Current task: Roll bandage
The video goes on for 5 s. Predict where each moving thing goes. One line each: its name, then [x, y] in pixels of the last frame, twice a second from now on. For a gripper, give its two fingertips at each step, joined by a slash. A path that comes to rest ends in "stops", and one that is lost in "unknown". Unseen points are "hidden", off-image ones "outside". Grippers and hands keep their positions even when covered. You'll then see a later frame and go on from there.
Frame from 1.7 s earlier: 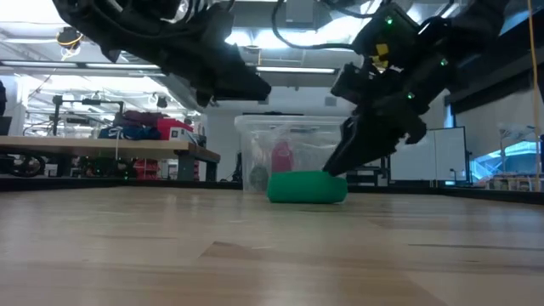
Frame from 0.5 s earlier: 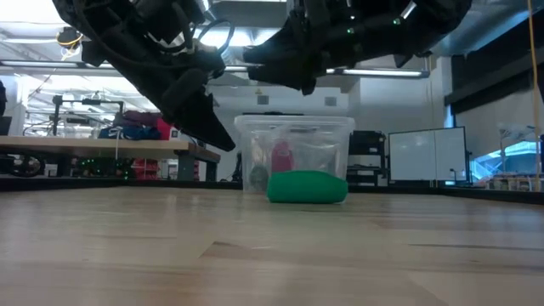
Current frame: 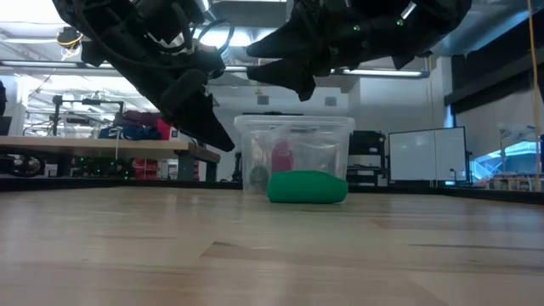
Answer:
clear plastic zip bag: hidden hidden hidden hidden [463, 205] [463, 205] [463, 205] [437, 195] [393, 186] [353, 178] [347, 174]
robot's left gripper: [230, 148]/[231, 148] [230, 148]/[231, 148] [230, 148]/[231, 148] [230, 148]/[231, 148] [230, 148]/[231, 148] [230, 148]/[231, 148] [234, 144]/[236, 142] [249, 106]/[250, 97] [251, 156]/[255, 147] [250, 201]/[256, 192] [232, 222]/[237, 213]
robot's right gripper: [248, 55]/[249, 77] [249, 58]/[250, 82] [243, 31]/[244, 58] [241, 9]/[241, 38] [240, 16]/[242, 44] [240, 24]/[245, 48] [324, 48]/[297, 89] [448, 217]/[412, 209] [368, 231]/[350, 223] [344, 222]/[331, 213] [339, 220]/[329, 210]

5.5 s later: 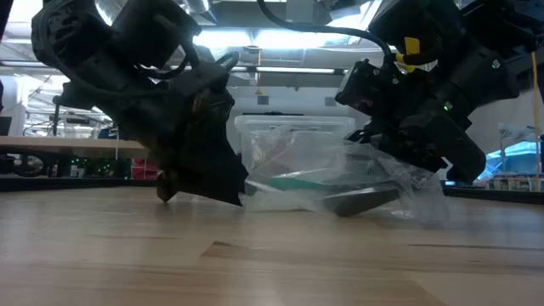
clear plastic zip bag: [340, 177] [336, 178] [330, 179] [313, 167] [305, 128] [300, 115] [295, 123] [285, 124] [265, 127] [251, 133] [251, 138]
robot's left gripper: [242, 214]/[248, 208] [248, 209]/[253, 203] [256, 209]/[261, 205] [243, 199]/[243, 199] [259, 69]/[258, 68] [254, 70]/[254, 69] [253, 73]/[254, 72] [253, 73]/[254, 72] [246, 12]/outside [266, 73]/[271, 52] [255, 105]/[260, 92]
robot's right gripper: [337, 219]/[328, 209] [337, 218]/[327, 209] [328, 228]/[320, 218] [326, 152]/[317, 153] [331, 43]/[318, 59] [313, 1]/[302, 15] [306, 76]/[297, 70] [304, 86]/[303, 86] [298, 94]/[298, 93] [285, 109]/[285, 108] [284, 108]/[284, 107]

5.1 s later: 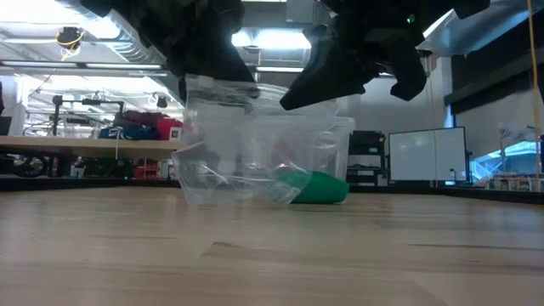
clear plastic zip bag: [251, 139] [238, 138] [225, 122] [223, 119] [220, 117] [217, 121] [213, 127] stops
robot's left gripper: [252, 110]/[258, 97] [256, 110]/[256, 102] [222, 98]/[222, 98] [231, 60]/[231, 59] [221, 98]/[221, 98] [227, 84]/[227, 84] [220, 91]/[220, 91] stops
robot's right gripper: [284, 108]/[284, 107] [276, 99]/[276, 99] [270, 89]/[270, 89] [229, 113]/[229, 112] [205, 132]/[205, 132] [206, 137]/[206, 137] [226, 86]/[224, 90] [323, 93]/[309, 94] [304, 148]/[300, 151] [279, 175]/[276, 174] [280, 195]/[278, 191]

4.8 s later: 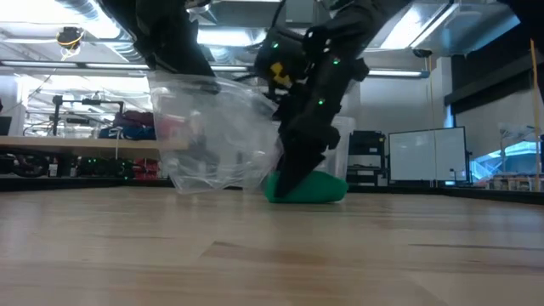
green bandage roll: [305, 187] [325, 171] [319, 58] hidden hidden [271, 10] [273, 3] [281, 10] [287, 25] [293, 46] [300, 69]
clear plastic zip bag: [214, 132] [215, 130] [233, 114] [263, 81] [271, 58] [265, 55] [262, 78] [264, 62] [269, 48] [270, 65] [278, 88]
robot's left gripper: [219, 91]/[219, 91] [220, 91]/[220, 90] [224, 85]/[224, 85] [260, 37]/[260, 37] [265, 33]/[265, 32] [267, 30]/[267, 30] [263, 36]/[263, 35] [267, 32]/[267, 31] [271, 8]/[271, 7] [275, 4]/[276, 3] [280, 23]/[281, 22]
robot's right gripper: [279, 196]/[277, 193] [298, 186]/[295, 184] [285, 16]/[283, 21] outside outside outside outside outside [255, 3]/outside [269, 49]/[268, 44] [272, 66]/[274, 66]

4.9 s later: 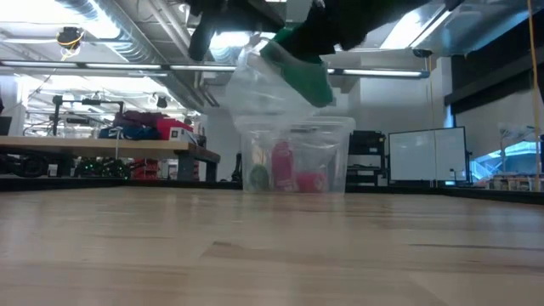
green bandage roll: [300, 67] [294, 80] [278, 92] [277, 84] [257, 83] [269, 90] [271, 89] [275, 92] [286, 70] [286, 128] [267, 128]
clear plastic zip bag: [279, 85] [270, 99] [254, 105] [257, 93] [254, 77] [264, 86] [265, 84] [268, 86] [278, 68] [272, 120] [261, 119]
robot's left gripper: [281, 15]/[281, 15] [272, 44]/[273, 44] [263, 57]/[263, 57] [269, 39]/[270, 38] [275, 19]/[275, 19] [266, 30]/[266, 29] [262, 23]/[262, 22] [261, 26]/[261, 25] [252, 10]/[252, 10] [210, 36]/[210, 24] [183, 92]/[181, 86]
robot's right gripper: [272, 64]/[274, 63] [271, 54]/[274, 60] [296, 21]/[290, 26] [286, 41]/[286, 42] [271, 73]/[270, 72] [372, 61]/[366, 61] [333, 78]/[321, 78] [308, 51]/[307, 51] [328, 30]/[327, 30] [313, 67]/[313, 67] [306, 72]/[306, 72]

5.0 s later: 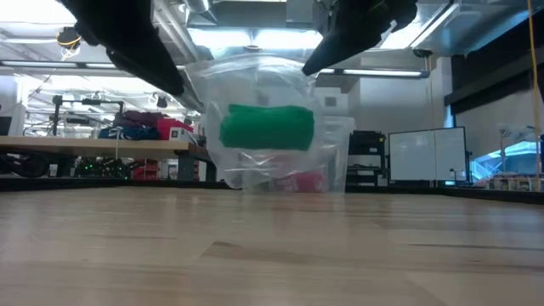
green bandage roll: [267, 128] [275, 127] [266, 122] [256, 107] [262, 108] [255, 125] [254, 128] [261, 130] stops
clear plastic zip bag: [261, 119] [267, 120] [261, 113] [250, 100] [259, 101] [253, 112] [251, 115] [255, 116] stops
robot's left gripper: [183, 92]/[181, 86] [203, 92]/[205, 87] [208, 90]/[211, 84] [220, 64]/[220, 64] [219, 35]/[219, 35] [208, 63]/[208, 63] [193, 79]/[193, 76] [203, 80]/[205, 73] [207, 78]/[208, 72] [205, 77]/[205, 75] [203, 79]/[204, 75]
robot's right gripper: [306, 72]/[306, 72] [306, 72]/[306, 72] [305, 71]/[305, 71] [313, 84]/[313, 84] [306, 77]/[306, 77] [307, 72]/[307, 72] stops

